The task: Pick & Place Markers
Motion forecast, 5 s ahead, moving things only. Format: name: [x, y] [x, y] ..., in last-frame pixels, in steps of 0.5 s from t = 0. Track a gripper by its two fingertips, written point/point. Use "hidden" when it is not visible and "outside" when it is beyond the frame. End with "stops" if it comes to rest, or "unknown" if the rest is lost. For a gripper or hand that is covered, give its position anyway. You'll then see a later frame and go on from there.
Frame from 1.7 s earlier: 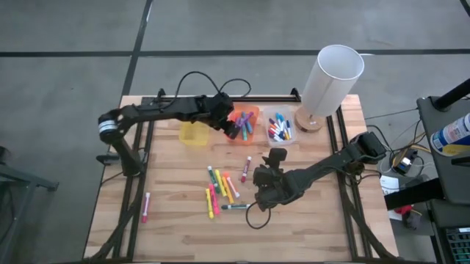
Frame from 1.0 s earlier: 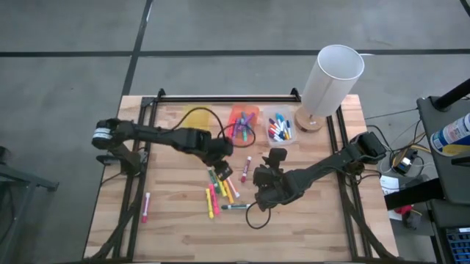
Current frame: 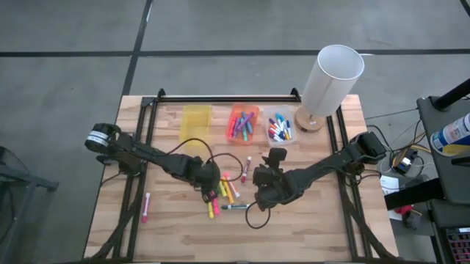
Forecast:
robot's left gripper: [210, 181]/[213, 188] [206, 186]/[209, 193] [204, 186]/[208, 193] [205, 186]/[209, 193] [208, 182]/[209, 190] [209, 167]/[210, 175] [209, 167]/[211, 175] [209, 166]/[211, 174] [209, 174]/[209, 182] [212, 182]/[212, 190] [210, 197]/[208, 205]
robot's right gripper: [261, 163]/[263, 157] [258, 164]/[260, 158] [258, 165]/[260, 158] [258, 164]/[260, 158] [260, 149]/[261, 143] [262, 134]/[264, 128] [262, 140]/[264, 134] [254, 134]/[254, 128] [253, 139]/[254, 133] [255, 154]/[255, 148] [255, 158]/[256, 152]

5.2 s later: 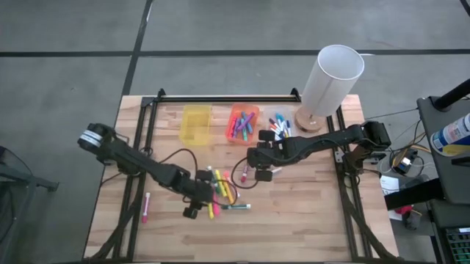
yellow marker: [210, 203] [209, 204] [213, 201] [214, 192] [222, 161] [230, 134] [237, 122] [241, 115] [240, 118] stops
yellow-orange marker: [228, 190] [228, 190] [231, 188] [237, 183] stops
orange-capped highlighter: [231, 185] [231, 185] [234, 183] [239, 180] stops
robot's left gripper: [211, 199]/[208, 207] [211, 202]/[207, 209] [210, 205]/[210, 207] [213, 197]/[213, 199] [222, 161]/[223, 163] [230, 132]/[231, 134] [237, 114]/[238, 115] [244, 113]/[245, 114] [242, 116]/[244, 117] [241, 115]/[245, 117] [241, 117]/[245, 120]
robot's right gripper: [255, 158]/[255, 152] [254, 158]/[255, 152] [254, 158]/[255, 152] [256, 160]/[256, 155] [256, 164]/[256, 158] [256, 170]/[256, 164] stops

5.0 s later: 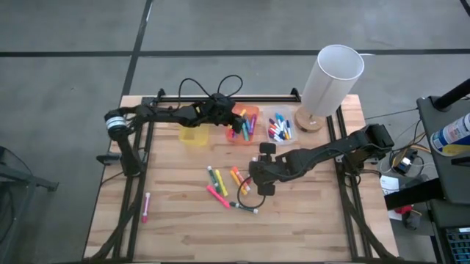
pink highlighter: [218, 197] [218, 197] [218, 197] [218, 197] [218, 197] [218, 197] [218, 197] [223, 196] [232, 194] [238, 169] [237, 130]
dark teal marker: [244, 208] [244, 208] [244, 208] [244, 208] [244, 208] [244, 208] [245, 206] [247, 202] stops
robot's left gripper: [241, 117]/[245, 120] [232, 134]/[235, 139] [230, 162]/[231, 168] [219, 187]/[218, 194] [219, 192]/[218, 199] [215, 192]/[214, 199] [216, 193]/[215, 200] [218, 198]/[218, 200] [228, 196]/[228, 198] [234, 173]/[234, 176] [231, 131]/[232, 134]

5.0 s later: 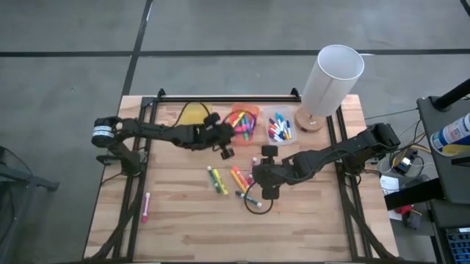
pink highlighter: [237, 130] [239, 127] [242, 123] [244, 120] [246, 123] stops
robot's left gripper: [231, 131]/[232, 134] [234, 115]/[235, 116] [237, 119]/[239, 121] [242, 121]/[244, 122] [241, 120]/[245, 123] [241, 128]/[245, 131] [237, 151]/[238, 157] [230, 172]/[229, 178] [227, 177]/[226, 183] [228, 183]/[227, 189] [226, 182]/[224, 189]

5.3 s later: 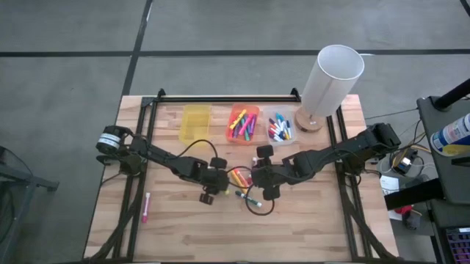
yellow highlighter: [221, 183] [221, 184] [221, 186] [223, 183] [226, 160] [235, 128] [239, 118] [240, 120] [240, 124] stops
green marker with white end: hidden hidden hidden [190, 189] [184, 191] [177, 194] [170, 197] [170, 197] [173, 196] stops
robot's left gripper: [225, 183]/[222, 189] [227, 184]/[225, 190] [227, 184]/[225, 189] [227, 185]/[226, 187] [230, 160]/[230, 162] [235, 127]/[236, 129] [243, 114]/[244, 115] [242, 115]/[244, 116] [241, 113]/[245, 116] [242, 117]/[246, 121] [221, 132]/[223, 137]

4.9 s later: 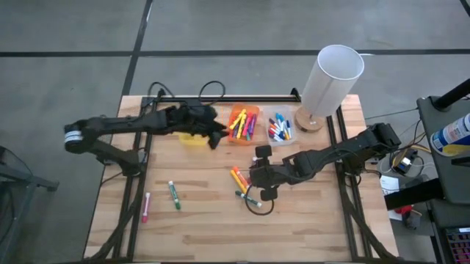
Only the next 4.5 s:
orange-capped highlighter: [242, 178] [242, 178] [242, 178] [242, 178] [242, 178] [242, 178] [242, 178] [242, 178] [245, 176] [246, 170]
robot's left gripper: [226, 128]/[229, 133] [207, 145]/[208, 151] [212, 155]/[212, 161] [224, 162]/[224, 169] [234, 169]/[233, 176] [239, 174]/[236, 180] [237, 175]/[234, 182] [237, 177]/[234, 183] [235, 180]/[234, 184] [231, 178]/[231, 180]

